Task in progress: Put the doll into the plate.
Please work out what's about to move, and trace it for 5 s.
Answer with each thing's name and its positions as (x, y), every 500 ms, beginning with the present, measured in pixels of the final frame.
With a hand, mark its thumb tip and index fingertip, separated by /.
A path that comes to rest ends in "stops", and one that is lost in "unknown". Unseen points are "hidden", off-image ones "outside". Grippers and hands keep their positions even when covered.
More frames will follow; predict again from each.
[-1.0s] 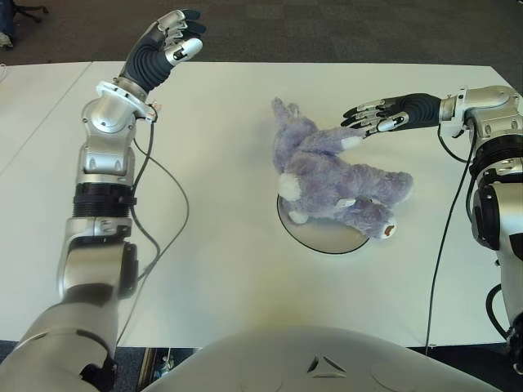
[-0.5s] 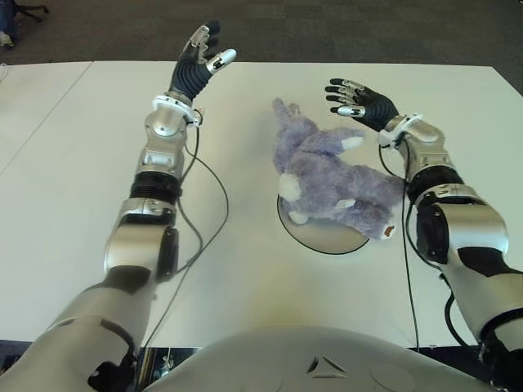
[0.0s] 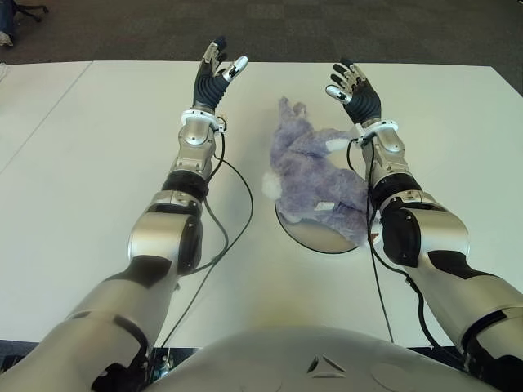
purple plush rabbit doll: (315, 176) (315, 176) (317, 177) (320, 177) (320, 177) (320, 177) (318, 177) (315, 176) (295, 176) (291, 176) (290, 176)
round dark-rimmed plate: (324, 208) (323, 208) (323, 208) (323, 208) (323, 208) (323, 208) (319, 209) (314, 210) (296, 208) (292, 208) (291, 208)
left robot hand: (246, 59)/(223, 38) (239, 82)/(216, 65) (232, 99)/(210, 83) (226, 107)/(203, 88) (215, 112)/(194, 94) (213, 113)/(193, 97) (213, 114)/(194, 100) (212, 115)/(194, 102) (213, 116)/(195, 112) (217, 121)/(197, 114) (232, 130)/(206, 114)
right robot hand: (327, 89)/(334, 66) (333, 82)/(338, 60) (346, 80)/(347, 57) (368, 82)/(362, 59) (374, 105)/(364, 79) (380, 113)/(368, 90) (364, 123)/(357, 102) (332, 139)/(333, 120) (314, 126)/(336, 110) (319, 128)/(339, 114) (334, 123)/(351, 114)

